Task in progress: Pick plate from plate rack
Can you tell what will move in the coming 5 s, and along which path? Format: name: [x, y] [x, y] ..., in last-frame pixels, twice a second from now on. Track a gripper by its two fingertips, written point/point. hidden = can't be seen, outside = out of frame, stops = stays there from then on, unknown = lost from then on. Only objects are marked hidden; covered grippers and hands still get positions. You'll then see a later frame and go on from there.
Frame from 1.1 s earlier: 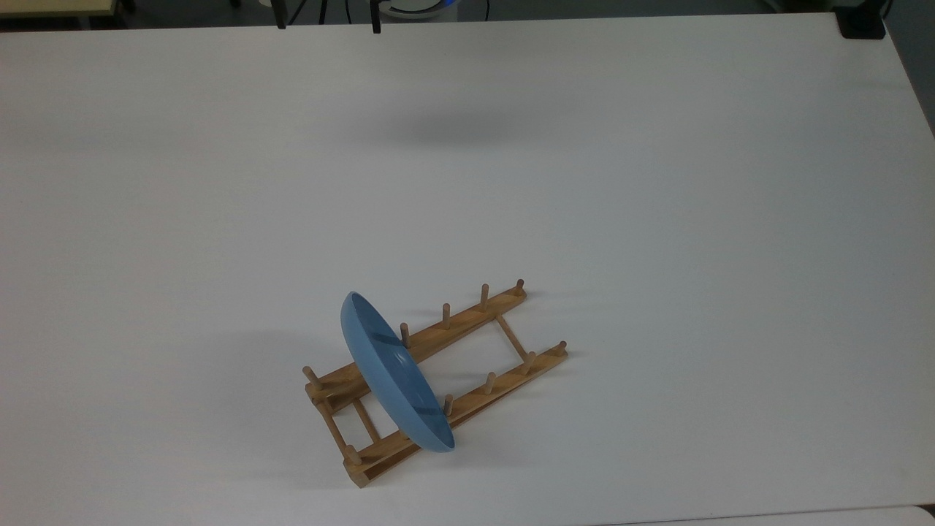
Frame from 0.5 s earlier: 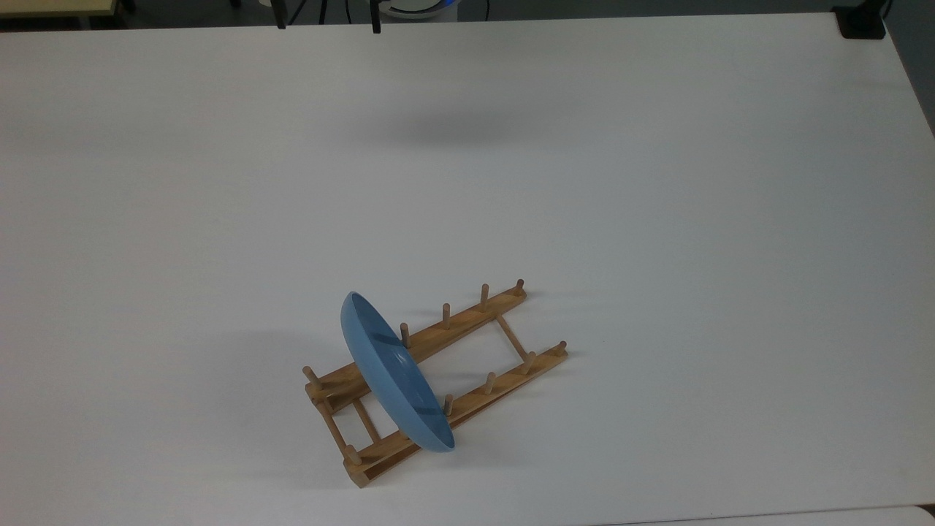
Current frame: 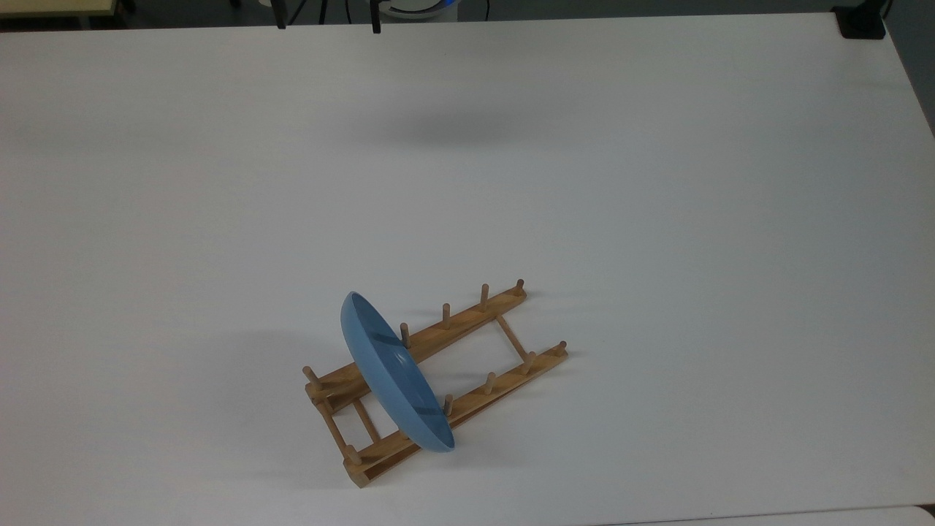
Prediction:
blue plate: [397, 371] [397, 371] [397, 371] [397, 371] [397, 371] [397, 371] [397, 371] [396, 384] [388, 369] [358, 301] [380, 159]
gripper: [286, 25]/[372, 30] [278, 29]/[364, 25] [253, 56]/[341, 49] [217, 114]/[316, 121] [263, 215]/[354, 237] [299, 273]/[373, 300] [314, 296]/[371, 322] [336, 313]/[345, 317] [316, 299]/[322, 302] [280, 245]/[286, 248] [305, 110]/[311, 111]

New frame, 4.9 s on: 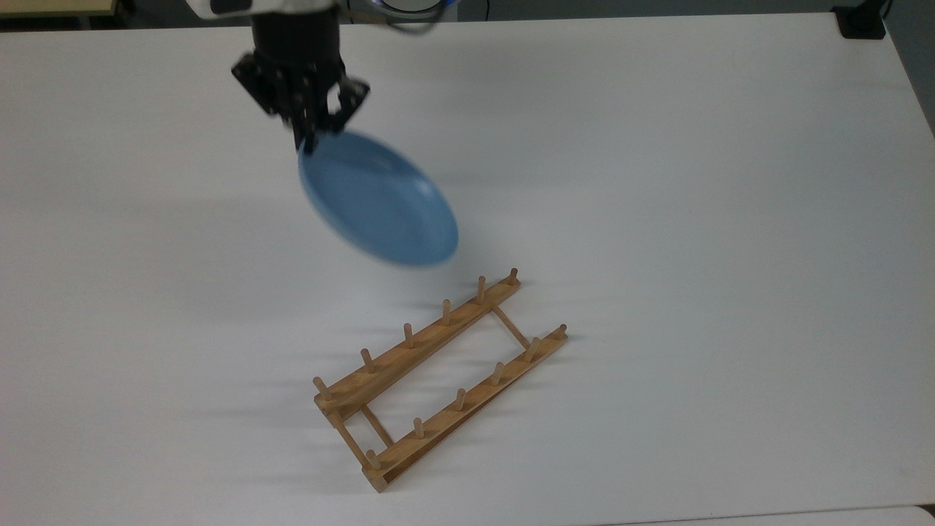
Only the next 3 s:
blue plate: [378, 197] [382, 75] [376, 131] [374, 155] stops
gripper: [303, 150]/[309, 151] [305, 64]/[311, 62] [310, 144]/[315, 143] [307, 163]/[313, 162] [258, 165]/[312, 155] [269, 59]/[341, 73] [310, 5]/[384, 25]

